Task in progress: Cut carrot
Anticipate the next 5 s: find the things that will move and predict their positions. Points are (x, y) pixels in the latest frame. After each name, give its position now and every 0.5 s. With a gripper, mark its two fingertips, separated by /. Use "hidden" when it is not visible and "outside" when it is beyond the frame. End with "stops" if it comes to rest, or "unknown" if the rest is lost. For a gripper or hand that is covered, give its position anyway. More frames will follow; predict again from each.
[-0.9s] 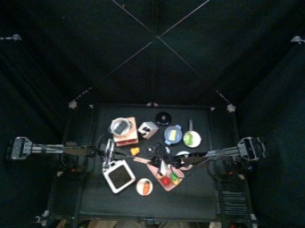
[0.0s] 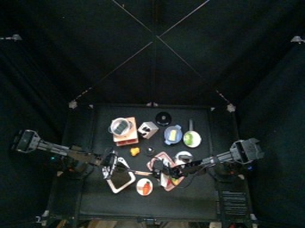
wooden toy knife: (142, 173) (143, 180) (143, 186) stops
robot's left gripper: (127, 170)/(127, 171) (129, 178)/(129, 180) (130, 184)/(129, 186) stops
robot's right gripper: (152, 177)/(152, 176) (154, 185)/(154, 184) (155, 191)/(155, 189) (154, 191)/(154, 190) (154, 192)/(154, 191) stops

